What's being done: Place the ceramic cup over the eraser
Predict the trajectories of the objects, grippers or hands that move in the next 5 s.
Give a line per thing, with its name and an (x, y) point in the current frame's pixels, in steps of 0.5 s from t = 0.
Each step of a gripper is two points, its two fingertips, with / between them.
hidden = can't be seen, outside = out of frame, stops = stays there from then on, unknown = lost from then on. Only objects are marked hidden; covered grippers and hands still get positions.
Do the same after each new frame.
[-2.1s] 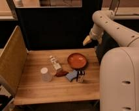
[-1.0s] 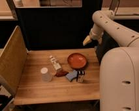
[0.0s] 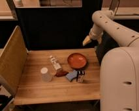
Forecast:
robot's right gripper: (84, 45)/(97, 43) (75, 50)/(88, 44) (66, 57)/(77, 48) (55, 59)/(65, 50) (55, 59)/(65, 50) (53, 61)/(63, 51) (47, 66)/(56, 54) (40, 67)/(48, 56) (43, 69)/(51, 58) (43, 69)/(50, 58) (41, 74)/(48, 62)

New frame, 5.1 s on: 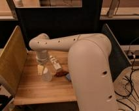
white translucent cup: (46, 75) (46, 75) (46, 75) (47, 75) (47, 73) (46, 69) (52, 60) (63, 56) (70, 55) (74, 52) (78, 50)
robot's right gripper: (41, 75)/(48, 63) (39, 77)/(44, 66) (41, 77)/(47, 67) (44, 75)/(49, 68) (46, 72)/(47, 70) (44, 67)/(44, 66) (50, 57)/(50, 56) (64, 52)/(65, 52) (68, 52)/(68, 51) (68, 52)/(69, 52) (78, 47)/(78, 46)

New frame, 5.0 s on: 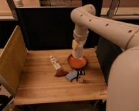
white translucent cup: (78, 50) (83, 56) (87, 61) (85, 66) (83, 67) (82, 66) (82, 66) (83, 68) (82, 70) (81, 72) (80, 72)
robot's right gripper: (78, 47)/(78, 46) (89, 50)/(90, 50) (90, 57)/(91, 56) (86, 62)/(87, 61) (84, 64)/(85, 63) (80, 61)/(81, 61) (81, 62)/(82, 61) (84, 64)/(84, 63) (82, 66)/(82, 65) (80, 68)/(81, 67) (78, 68)/(78, 67)

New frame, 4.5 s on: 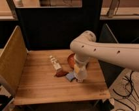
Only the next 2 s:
robot's right gripper: (80, 68)/(81, 67) (78, 68)/(78, 67) (80, 68)/(80, 68) (79, 67)/(80, 67) (77, 70)/(81, 65)

